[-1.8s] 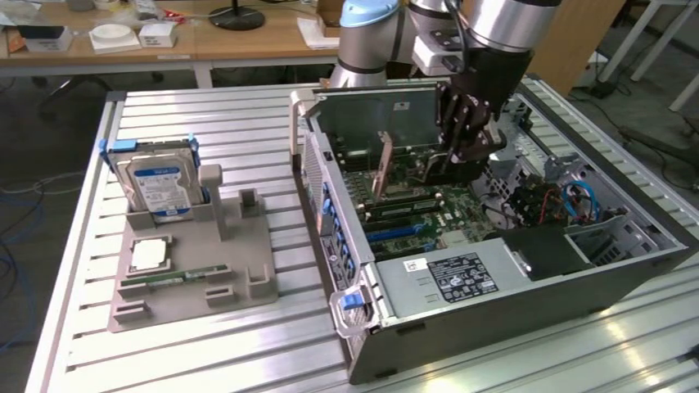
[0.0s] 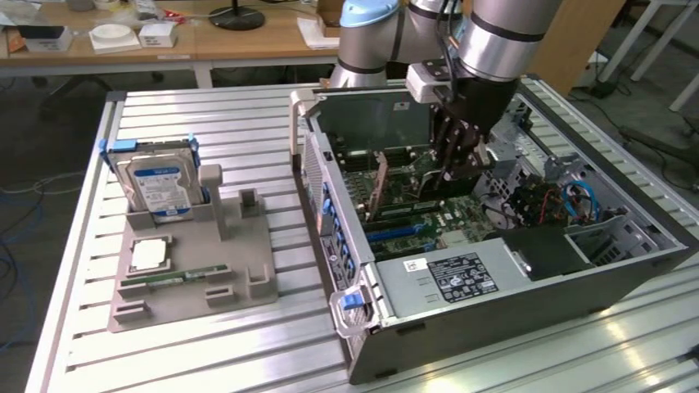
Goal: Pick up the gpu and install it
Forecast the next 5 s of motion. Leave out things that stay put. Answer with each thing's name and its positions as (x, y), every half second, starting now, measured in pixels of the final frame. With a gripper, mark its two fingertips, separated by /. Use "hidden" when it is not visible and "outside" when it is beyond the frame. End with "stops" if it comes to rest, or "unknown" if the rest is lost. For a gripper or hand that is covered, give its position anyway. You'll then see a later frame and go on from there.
graphics card with metal bracket: (426, 184) (423, 188) (421, 193) (418, 197) (416, 200) (414, 203) (412, 205) (409, 208) stops
black two-finger gripper: (447, 180)/(443, 174) (443, 184)/(440, 177) (440, 188)/(437, 181) (436, 191)/(434, 185) (433, 195)/(431, 188) (430, 197)/(428, 191) (427, 199)/(425, 193) (424, 202)/(422, 196) (422, 204)/(419, 199) stops

